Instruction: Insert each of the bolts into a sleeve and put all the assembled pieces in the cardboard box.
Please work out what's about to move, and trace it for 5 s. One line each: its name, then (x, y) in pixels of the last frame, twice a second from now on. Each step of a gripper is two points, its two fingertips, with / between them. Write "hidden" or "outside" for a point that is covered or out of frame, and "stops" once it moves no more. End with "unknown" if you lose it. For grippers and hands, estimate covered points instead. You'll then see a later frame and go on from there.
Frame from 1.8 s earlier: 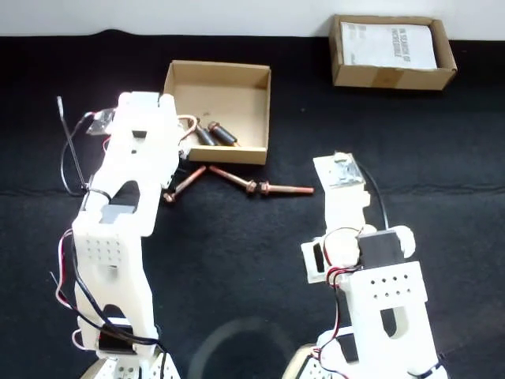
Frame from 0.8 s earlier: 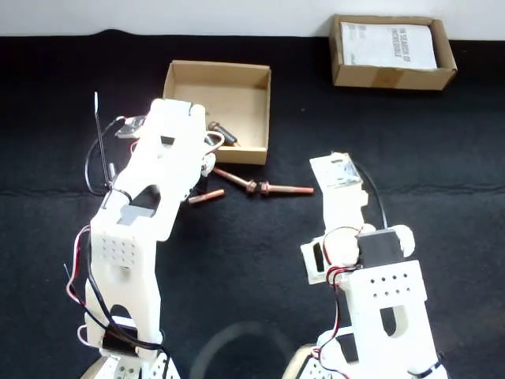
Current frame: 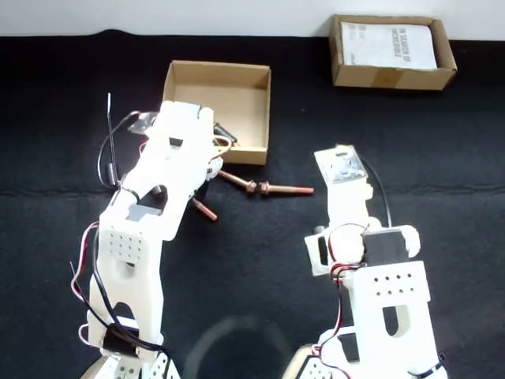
copper bolt: (198, 204) (194, 208) (187, 156) (174, 159) (161, 162) (164, 130) (256, 128) (264, 133) (263, 130) (261, 128) (261, 134)
black sleeve: (321, 235) (320, 220) (320, 186) (316, 191) (312, 196) (296, 162) (270, 175) stops
left gripper: (185, 194)/(200, 197) (185, 199)/(198, 200) (178, 134)/(193, 136) (166, 152)/(184, 153) (155, 169)/(175, 170) (159, 130)/(174, 133) (245, 122)/(263, 124) (254, 127)/(271, 130) (253, 121)/(271, 124) (251, 120)/(270, 124) (251, 127)/(270, 130)
right gripper: (314, 238)/(330, 235) (312, 224)/(328, 223) (312, 193)/(329, 191) (306, 195)/(325, 195) (300, 198)/(321, 198) (283, 162)/(306, 162) (258, 180)/(279, 173) stops

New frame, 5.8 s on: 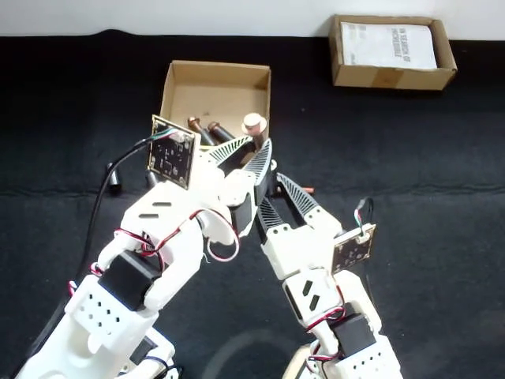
copper bolt: (260, 144) (264, 154) (270, 160) (277, 161) (285, 163) (288, 155) (273, 115) (259, 74) (250, 73) (239, 102) hidden
black sleeve: (269, 178) (269, 179) hidden hidden hidden (288, 157) (273, 115) (259, 73) (250, 72) hidden hidden
left gripper: (252, 137)/(269, 141) (256, 148)/(273, 151) (263, 155)/(278, 160) (208, 183)/(229, 184) (154, 212)/(181, 207) (109, 232)/(138, 224) (99, 220)/(121, 216) (89, 207)/(103, 207) (85, 202)/(95, 204) (85, 202)/(95, 204) (69, 208)/(79, 208)
right gripper: (257, 181)/(278, 174) (257, 183)/(278, 176) (258, 184)/(279, 177) (264, 177)/(286, 171) (271, 169)/(294, 165) (274, 155)/(298, 152) (262, 115)/(283, 113) (249, 75)/(268, 73) (241, 75)/(258, 72) (231, 105)/(249, 101) (214, 128)/(232, 121)

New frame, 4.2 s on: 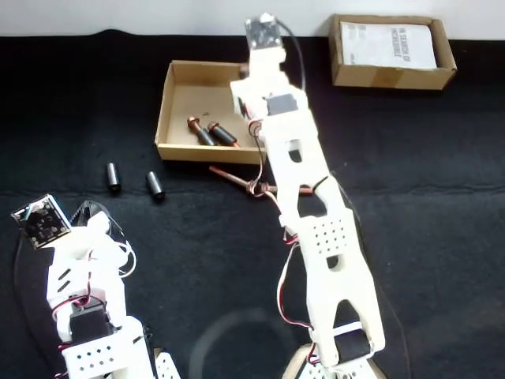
copper bolt: (247, 84) (234, 114) hidden hidden (248, 132) stops
black sleeve: (247, 83) hidden hidden hidden (247, 131) stops
left gripper: (85, 202)/(95, 204) (85, 202)/(95, 204) (58, 211)/(69, 211) (29, 225)/(39, 223) (1, 250)/(7, 252) (1, 249)/(8, 251) (2, 246)/(9, 246) (2, 246)/(9, 246) (8, 244)/(16, 244) (37, 239)/(47, 239) (67, 233)/(78, 234)
right gripper: (239, 85)/(256, 82) (226, 118)/(245, 113) (205, 134)/(224, 127) (182, 151)/(201, 142) (158, 169)/(177, 158) (156, 175)/(175, 164) (157, 180)/(175, 169) (152, 186)/(169, 176) (160, 183)/(175, 176) (217, 147)/(235, 141) (275, 112)/(295, 107)

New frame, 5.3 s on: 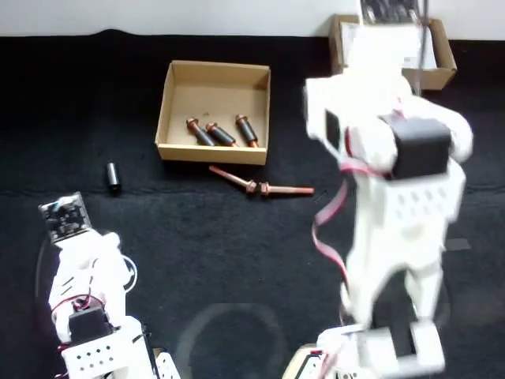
black sleeve: hidden hidden (355, 261) (354, 264) (353, 265) hidden hidden hidden hidden hidden (348, 249)
left gripper: (85, 230)/(96, 231) (111, 213)/(122, 213) (146, 219)/(158, 221) (171, 196)/(177, 203) (198, 185)/(195, 199) (213, 176)/(207, 192) (226, 168)/(219, 184) (238, 170)/(229, 187) (241, 174)/(233, 190) (239, 172)/(232, 184) (234, 144)/(229, 155)
right gripper: (309, 90)/(331, 87) (331, 222)/(355, 220) (343, 250)/(366, 249) (341, 253)/(364, 252) (339, 256)/(362, 255) (338, 259)/(360, 258) (336, 261)/(359, 261) (335, 265)/(358, 264) (335, 267)/(357, 266) (335, 263)/(357, 262) (336, 248)/(358, 247)

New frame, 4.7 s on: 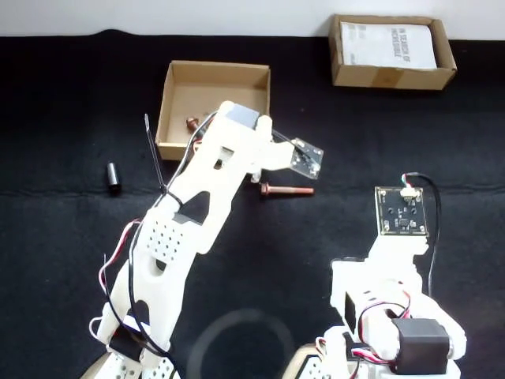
black sleeve: hidden (348, 249) (342, 210) (323, 176) (309, 153) (298, 153) (284, 163) hidden (279, 168) (279, 168) hidden
copper bolt: hidden hidden hidden hidden (125, 136) (181, 128) (264, 117) (297, 113) (289, 115) (280, 122) (285, 123)
left gripper: (238, 171)/(233, 181) (230, 126)/(226, 137) (172, 90)/(179, 98) (88, 55)/(105, 56) (84, 71)/(104, 69) (167, 99)/(187, 99) (255, 107)/(275, 110) (291, 94)/(312, 102) (283, 99)/(303, 106) (272, 106)/(292, 113) (277, 107)/(298, 115)
right gripper: (335, 261)/(357, 260) (336, 239)/(359, 238) (332, 198)/(353, 198) (311, 165)/(333, 164) (298, 142)/(319, 140) (287, 143)/(308, 140) (274, 155)/(294, 150) (267, 160)/(287, 155) stops

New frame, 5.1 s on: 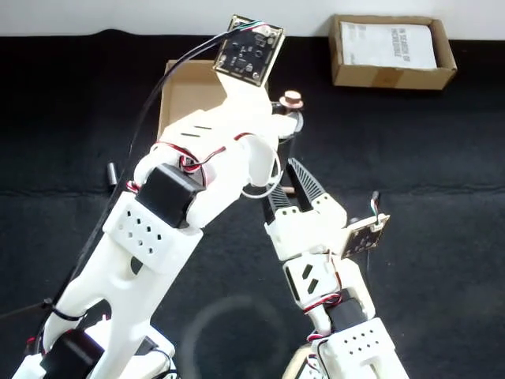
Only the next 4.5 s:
black sleeve: hidden hidden hidden (282, 170) (289, 173) (292, 140) (290, 107) hidden hidden hidden
copper bolt: (287, 123) (287, 136) (287, 148) (283, 165) (289, 172) (292, 139) (284, 98) (251, 67) (229, 83) (225, 111)
left gripper: (279, 107)/(300, 115) (279, 122)/(299, 130) (279, 137)/(298, 145) (256, 220)/(280, 232) (169, 201)/(192, 205) (123, 212)/(141, 216) (110, 221)/(123, 225) (116, 213)/(128, 215) (118, 220)/(130, 223) (118, 220)/(130, 223)
right gripper: (268, 162)/(290, 158) (271, 162)/(293, 158) (275, 163)/(297, 159) (272, 160)/(294, 156) (278, 162)/(298, 160) (279, 129)/(302, 128) (271, 88)/(294, 87) (240, 64)/(260, 61) (220, 86)/(238, 81) (216, 115)/(234, 110)

